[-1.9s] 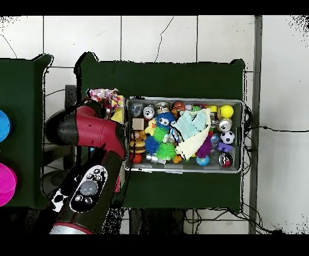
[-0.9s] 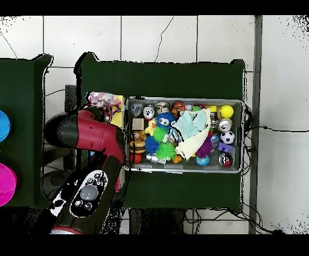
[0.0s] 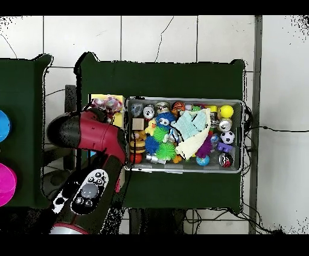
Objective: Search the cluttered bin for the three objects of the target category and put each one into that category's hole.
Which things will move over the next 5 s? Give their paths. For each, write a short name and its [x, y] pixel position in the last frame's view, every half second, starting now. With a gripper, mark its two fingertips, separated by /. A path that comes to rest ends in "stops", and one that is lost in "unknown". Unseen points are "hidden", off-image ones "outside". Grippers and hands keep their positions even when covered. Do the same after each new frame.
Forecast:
gripper: [109, 110]/[109, 110] [114, 105]/[114, 105] [114, 105]/[114, 105] [115, 106]/[115, 106] [113, 107]/[113, 107] [112, 109]/[112, 109] [109, 113]/[109, 113] [107, 108]/[113, 112] [106, 108]/[113, 112] [110, 113]/[110, 113] [112, 114]/[112, 114]

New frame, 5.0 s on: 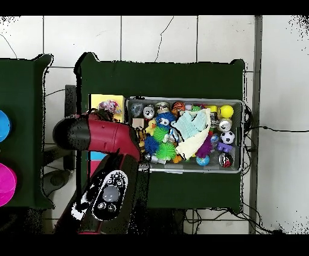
gripper: [112, 114]/[112, 114] [107, 117]/[107, 117] [108, 106]/[108, 106] [116, 91]/[116, 91] [119, 77]/[119, 77] [126, 79]/[126, 79] [130, 86]/[130, 86] [130, 92]/[130, 92] [128, 93]/[128, 93] [117, 95]/[117, 95] [115, 96]/[115, 96]

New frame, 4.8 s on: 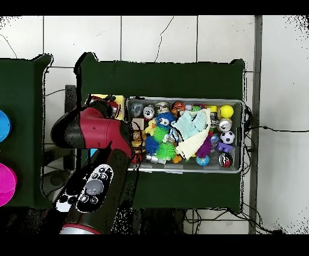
gripper: [115, 96]/[115, 96] [116, 99]/[116, 99] [116, 101]/[116, 101] [115, 104]/[115, 104] [114, 105]/[114, 105] [111, 109]/[111, 109] [107, 110]/[107, 110] [110, 112]/[110, 112] [111, 104]/[111, 104] stops

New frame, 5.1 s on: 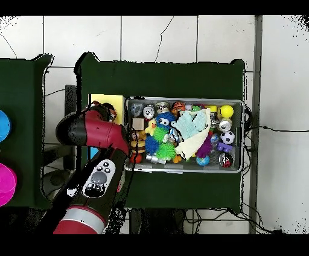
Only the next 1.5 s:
gripper: [113, 104]/[113, 104] [111, 103]/[111, 103] [108, 83]/[108, 83] [107, 75]/[107, 75]

